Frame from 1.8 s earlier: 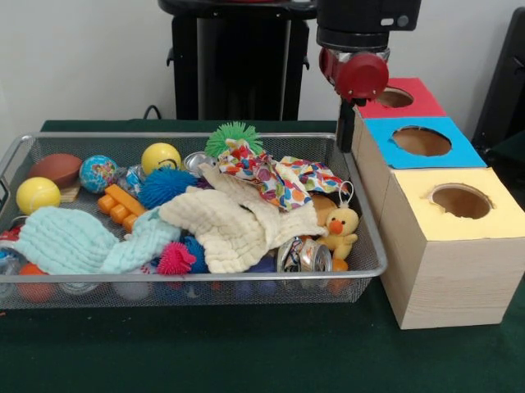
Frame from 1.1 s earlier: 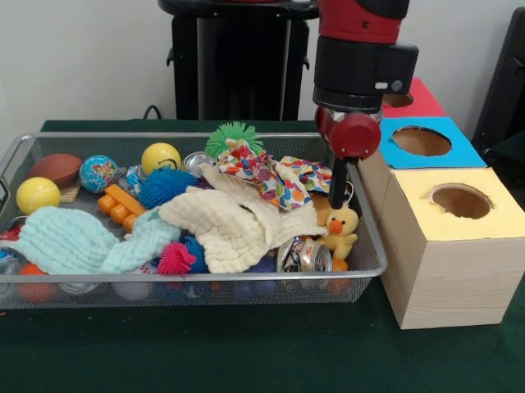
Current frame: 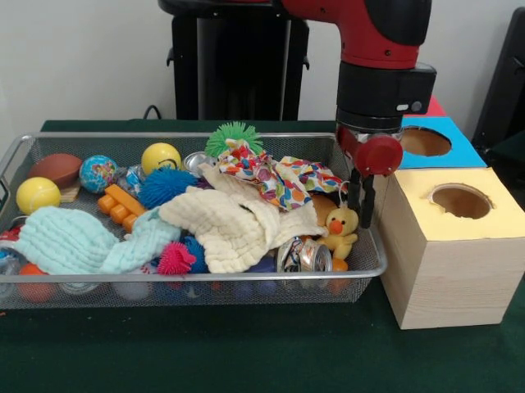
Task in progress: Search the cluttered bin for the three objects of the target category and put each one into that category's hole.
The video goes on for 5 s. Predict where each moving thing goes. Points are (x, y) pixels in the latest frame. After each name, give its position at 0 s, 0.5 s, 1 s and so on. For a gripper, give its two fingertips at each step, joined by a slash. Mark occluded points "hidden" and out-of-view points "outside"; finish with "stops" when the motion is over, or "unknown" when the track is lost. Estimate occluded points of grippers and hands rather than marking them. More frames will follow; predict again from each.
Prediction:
yellow plush duck: (339, 233) (341, 231) (341, 234) (342, 234) (343, 228) (342, 227) (343, 228) (342, 219) (339, 210) stops
gripper: (360, 222)/(350, 208) (334, 236)/(326, 222) (329, 252)/(321, 237) (333, 251)/(324, 237) (334, 243)/(325, 230) (337, 235)/(329, 223) (332, 227)/(332, 227) (332, 224)/(332, 224) (346, 171)/(346, 171) (371, 126)/(371, 126) (358, 126)/(358, 126)

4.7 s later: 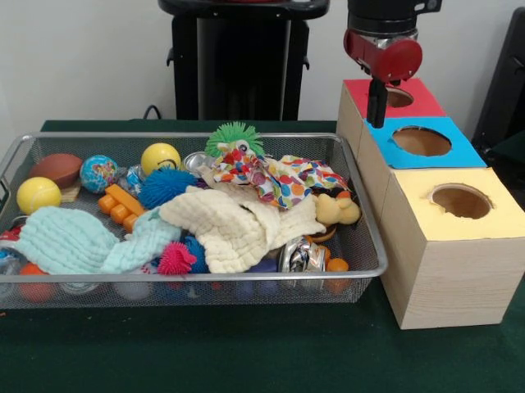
yellow plush duck: (337, 209) (337, 209) (337, 209) (338, 209) (338, 210) (331, 220) (328, 228) (326, 228) (330, 224) (356, 147) (364, 89)
gripper: (370, 123)/(370, 123) (342, 132)/(342, 132) (294, 178)/(294, 178) (311, 209)/(301, 195) (348, 209)/(336, 195) (359, 222)/(347, 208) (350, 234)/(339, 220) (342, 233)/(342, 233) (344, 228)/(344, 227) (370, 154)/(370, 154) (376, 92)/(376, 92)

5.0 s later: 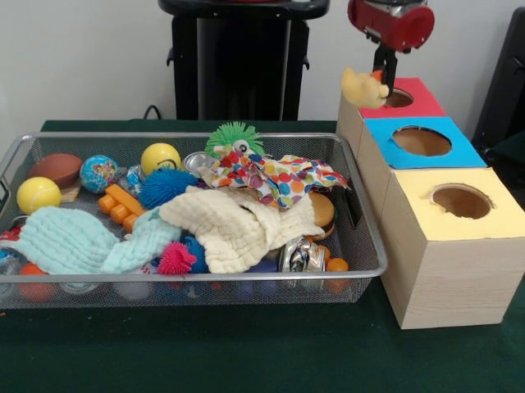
yellow plush duck: (364, 89) (362, 71) (363, 80) (377, 92) (398, 74) (388, 38) (343, 37) (323, 76) (325, 119) (354, 142) (367, 135)
gripper: (376, 92)/(376, 92) (374, 75)/(374, 75) (377, 87)/(377, 86) (389, 102)/(389, 102) (418, 77)/(418, 77) (407, 44)/(406, 44) (358, 40)/(358, 40) (340, 85)/(340, 85) (339, 126)/(339, 125) (367, 149)/(367, 148) (378, 144)/(378, 144)

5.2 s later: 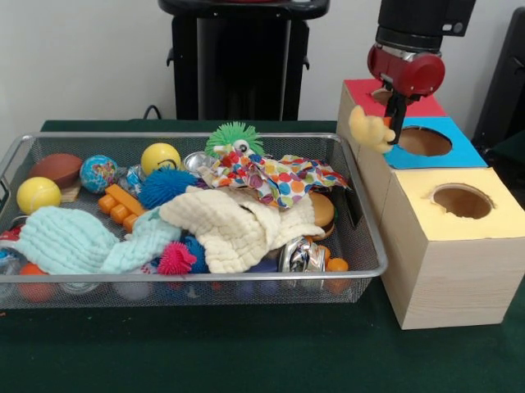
yellow plush duck: (371, 130) (376, 142) (378, 153) (380, 150) (382, 107) (383, 38) (381, 5) (377, 2) (375, 3) (372, 7) (373, 15)
gripper: (387, 139)/(387, 139) (393, 151)/(393, 151) (394, 168)/(394, 168) (395, 165)/(395, 164) (395, 109)/(395, 109) (398, 34)/(398, 34) (391, 4)/(390, 4) (381, 0)/(381, 0) (387, 7)/(387, 7) (383, 19)/(383, 19) (386, 29)/(385, 29)

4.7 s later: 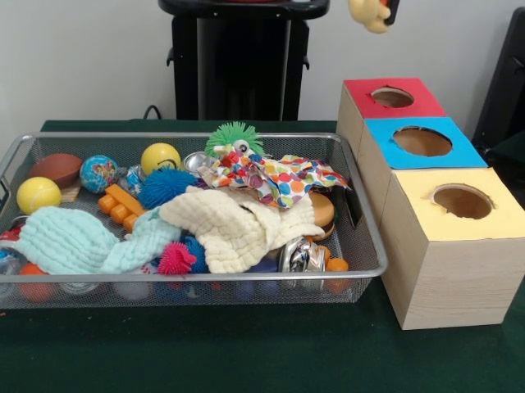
yellow plush duck: (369, 9) (376, 19) (396, 35) (393, 45) (318, 201) (332, 230) stops
gripper: (383, 22)/(383, 22) (390, 33)/(390, 33) (413, 51)/(412, 51) (409, 61)/(407, 61) (400, 64)/(390, 60) (403, 66)/(393, 62) (393, 79)/(383, 75) (349, 106)/(342, 98) (317, 125)/(311, 115) (319, 171)/(311, 158) (335, 237)/(323, 222)

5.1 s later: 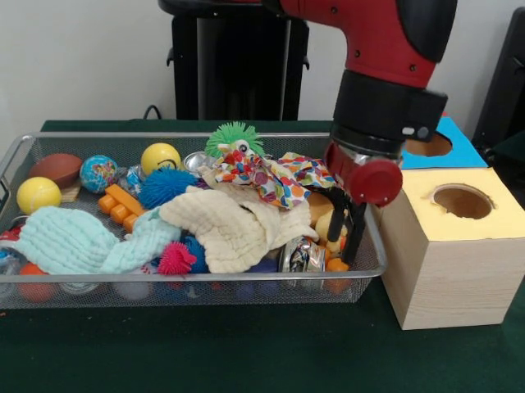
yellow plush duck: (332, 230) (332, 230) (332, 230) (332, 230) (332, 230) (332, 230) (333, 230) (334, 231) (336, 227) (336, 234) (336, 246)
gripper: (341, 255)/(329, 239) (353, 273)/(340, 256) (377, 250)/(361, 235) (376, 213)/(359, 200) (344, 223)/(330, 210) (354, 237)/(338, 224) (364, 228)/(348, 215) (355, 222)/(341, 209) (341, 220)/(327, 207) (337, 237)/(324, 225) (331, 238)/(331, 238)

